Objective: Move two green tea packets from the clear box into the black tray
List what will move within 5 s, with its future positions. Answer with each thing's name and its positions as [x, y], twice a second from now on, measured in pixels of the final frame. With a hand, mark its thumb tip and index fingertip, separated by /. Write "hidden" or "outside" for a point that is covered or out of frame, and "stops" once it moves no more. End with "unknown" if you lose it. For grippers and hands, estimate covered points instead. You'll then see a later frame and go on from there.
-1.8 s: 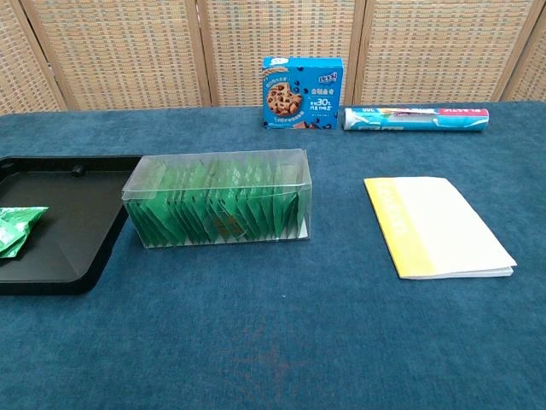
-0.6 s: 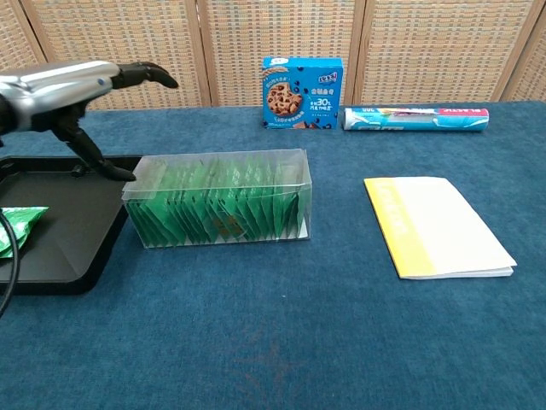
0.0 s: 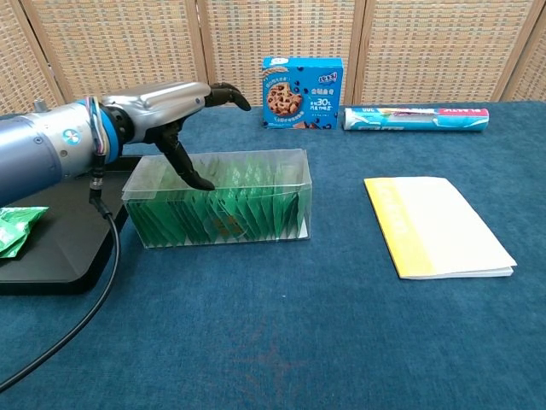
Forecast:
clear plastic box with hinged lid: [219, 198] [219, 198] [219, 198] [219, 196] [219, 188] [219, 179] [219, 170] [219, 164] [221, 165] [215, 158] [214, 152]
green tea packet: [242, 201] [242, 201] [242, 201] [242, 200] [242, 199] [242, 199] [242, 198] [241, 184] [244, 193] [239, 184] [238, 179]
left robot hand: [214, 188]/[250, 109] [218, 195]/[253, 119] [221, 200]/[252, 132] [222, 174]/[248, 126] [218, 149]/[235, 122] [211, 126]/[222, 113] [201, 113]/[210, 105] [197, 122]/[201, 123] [195, 117]/[200, 121] [181, 104]/[187, 98] [150, 88]/[156, 78]

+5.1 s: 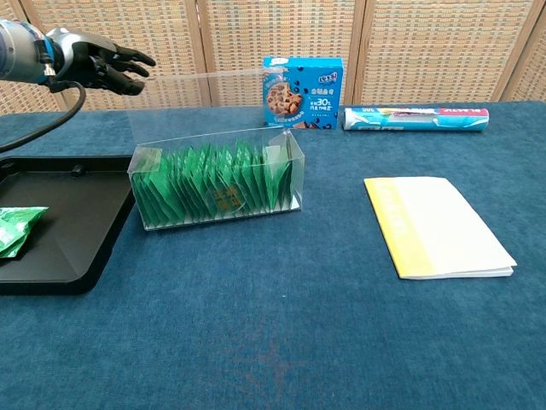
clear plastic box with hinged lid: [214, 151] [213, 161] [213, 165] stops
left robot hand: [143, 85]/[148, 74] [113, 84]/[119, 76] [118, 82]/[132, 64] [133, 94]/[154, 82] [162, 126]/[183, 131] [183, 149]/[195, 146] [197, 153]/[211, 143] [215, 152]/[228, 141] [225, 157]/[238, 148] [229, 164]/[240, 155] [232, 168]/[240, 162]

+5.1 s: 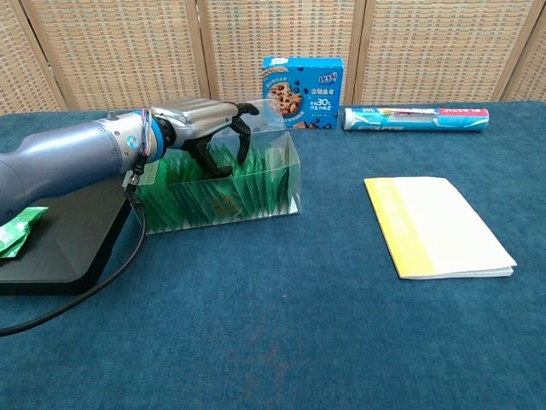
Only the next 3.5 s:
green tea packet: [237, 183] [239, 184] [239, 174] [234, 146] [200, 96] [137, 69] hidden hidden
left robot hand: [232, 169]/[240, 163] [236, 169]/[239, 166] [237, 151]/[241, 149] [232, 119]/[236, 116] [201, 68]/[205, 64] [130, 38]/[136, 32] outside outside

